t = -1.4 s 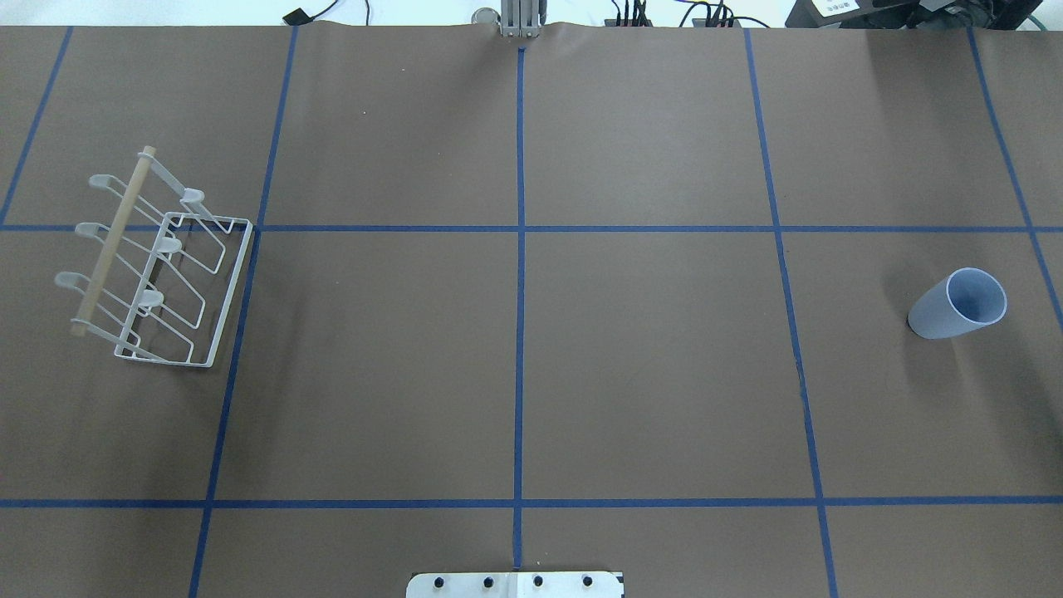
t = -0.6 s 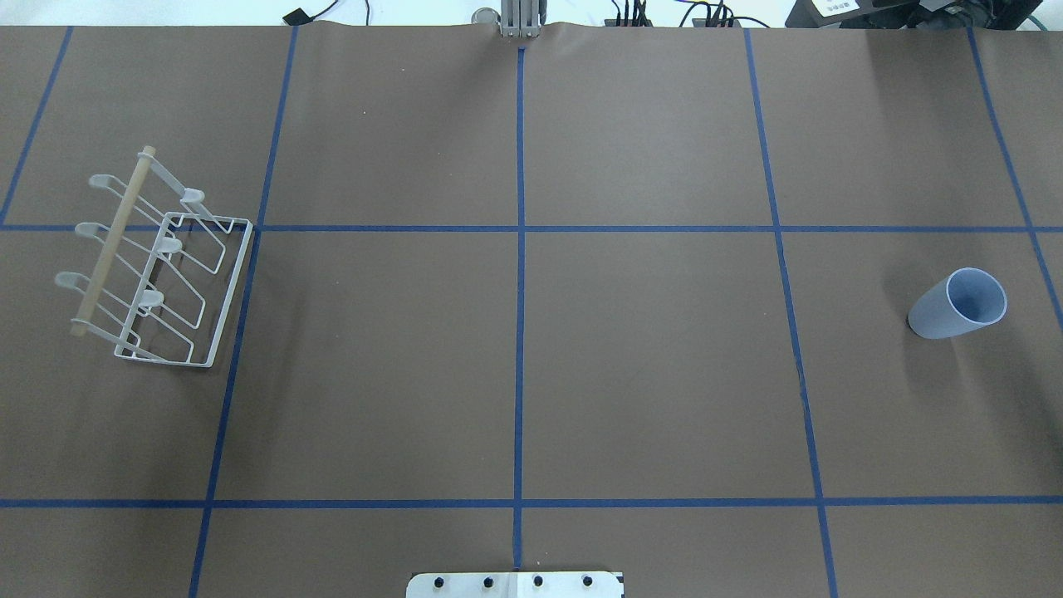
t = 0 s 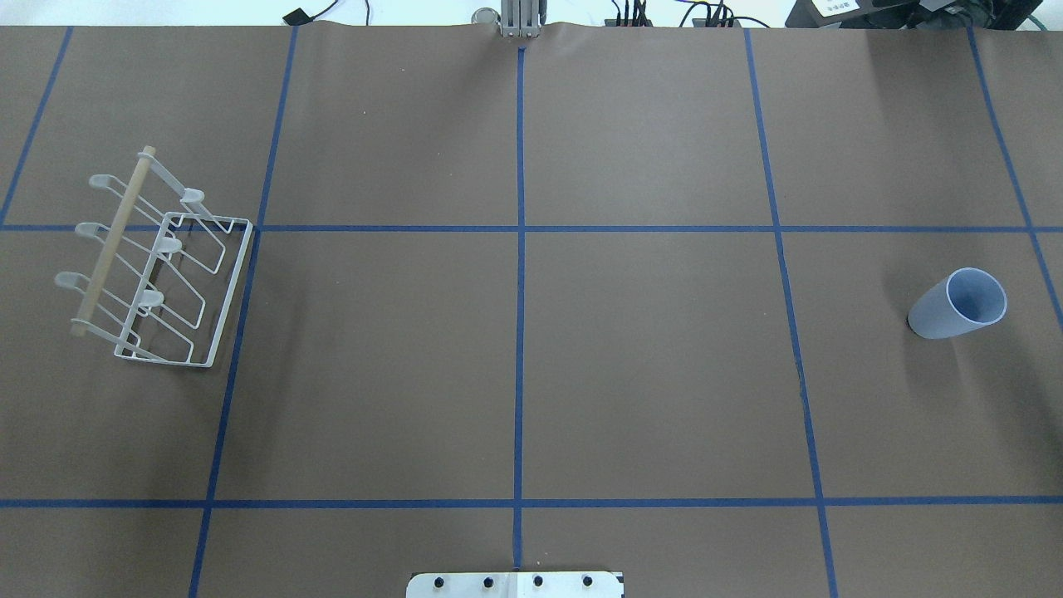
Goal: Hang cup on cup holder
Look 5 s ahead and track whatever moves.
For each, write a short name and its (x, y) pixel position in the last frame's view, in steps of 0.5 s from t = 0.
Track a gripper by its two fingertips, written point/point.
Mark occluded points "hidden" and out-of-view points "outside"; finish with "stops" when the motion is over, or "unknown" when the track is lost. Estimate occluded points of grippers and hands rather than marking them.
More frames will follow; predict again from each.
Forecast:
light blue cup: (957, 304) (957, 304) (957, 304) (957, 304) (957, 304) (957, 304) (957, 304) (957, 304) (957, 304) (955, 303) (932, 296)
robot's right gripper: outside outside outside outside (1023, 221)/outside (985, 244)/(1039, 226) (972, 266)/(1024, 247) (968, 290)/(1018, 271) (969, 300)/(1015, 280) (973, 297)/(990, 290) (956, 288)/(958, 287)

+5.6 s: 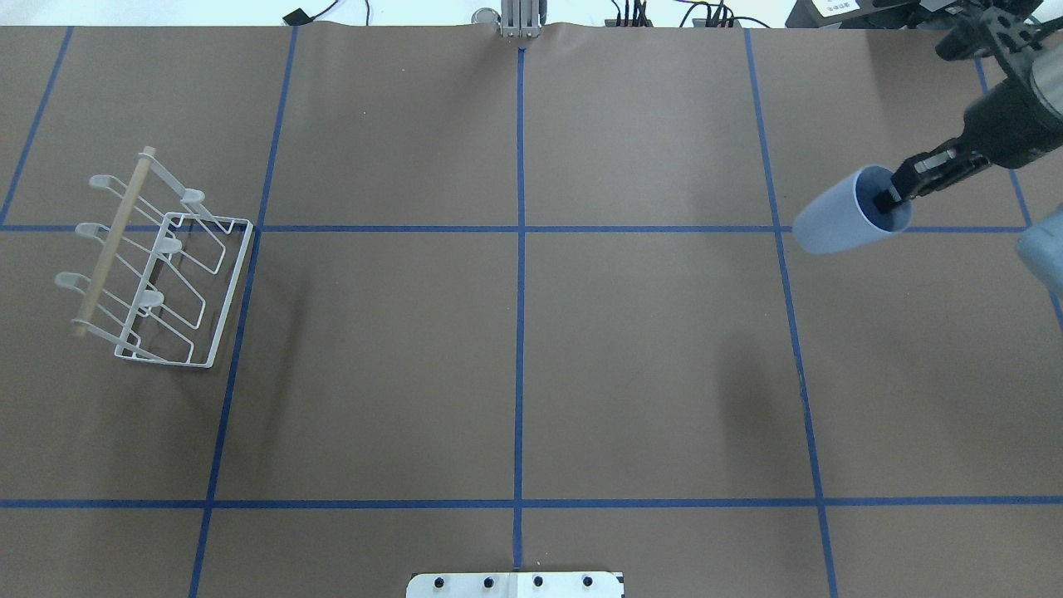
light blue cup: (850, 211) (772, 189) (693, 167) (592, 205) (539, 256) (527, 265) (522, 258) (518, 264) (514, 271) (514, 276) (516, 280)
robot's left gripper: outside outside/(26, 141) (123, 135)/(148, 88) (246, 148)/(258, 85) (347, 168)/(340, 79) (402, 212)/(387, 120) (432, 246)/(422, 157) (449, 271)/(442, 185) (467, 288)/(463, 202) (476, 291)/(473, 209) (484, 288)/(483, 223)
robot's right gripper: (879, 213)/(882, 212) (775, 163)/(778, 163) (714, 169)/(717, 169) (616, 214)/(618, 215) (555, 276)/(555, 277) (551, 277)/(551, 277) (544, 268)/(544, 269) (540, 276)/(540, 277) (538, 283)/(538, 284) (536, 287)/(536, 288) (534, 292)/(534, 293)

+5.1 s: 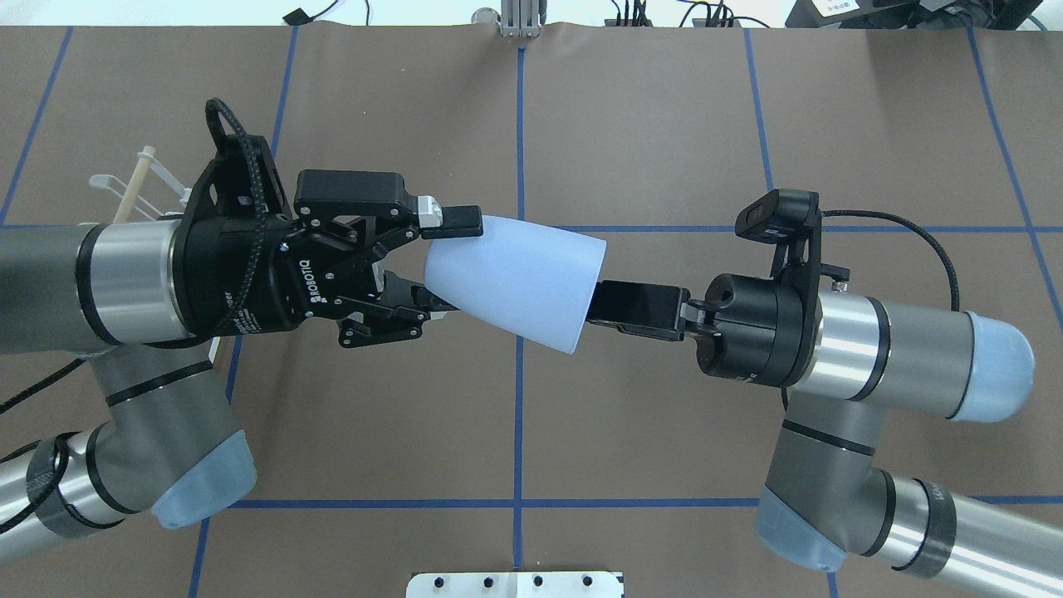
light blue cup: (517, 281) (514, 284) (489, 264) (433, 189) (362, 119) (276, 125) (201, 153) (153, 155) (152, 136) (167, 130) (175, 145)
robot's left gripper: (484, 290)/(483, 225) (482, 293)/(481, 230) (462, 282)/(460, 222) (401, 184)/(396, 120) (328, 121)/(344, 70) (229, 111)/(266, 82) (152, 131)/(205, 122) (96, 123)/(156, 127) (106, 93)/(167, 102) (127, 89)/(184, 100) (130, 101)/(185, 111)
robot's right gripper: (533, 293)/(533, 293) (547, 287)/(547, 295) (612, 213)/(611, 230) (696, 127)/(706, 146) (792, 64)/(825, 67) (875, 45)/(926, 26) (943, 89)/(995, 63) (974, 132)/(1028, 111) (993, 143)/(1049, 129) stops

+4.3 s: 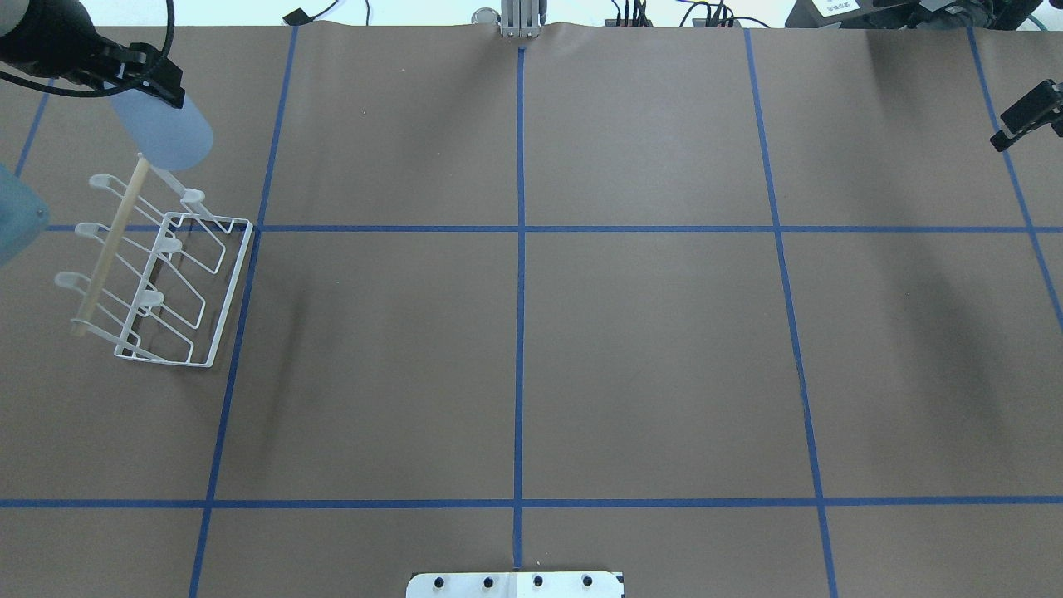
light blue cup: (164, 123) (172, 138) (179, 154) (185, 170) (189, 186) (189, 196) (216, 219) stops
robot's left gripper: (119, 88)/(178, 98) (129, 95)/(185, 106) (142, 115)/(196, 126) (146, 136)/(200, 147) (158, 154)/(210, 165) (160, 165)/(211, 176) (132, 176)/(200, 190) (70, 142)/(141, 161) outside/(9, 94) outside outside
robot's right gripper: (995, 146)/(1051, 132) (996, 148)/(1052, 134) (995, 148)/(1051, 134) (995, 148)/(1051, 134) (995, 147)/(1051, 134) (995, 148)/(1051, 135) (997, 148)/(1054, 135) (1011, 146)/outside (1031, 154)/outside outside outside

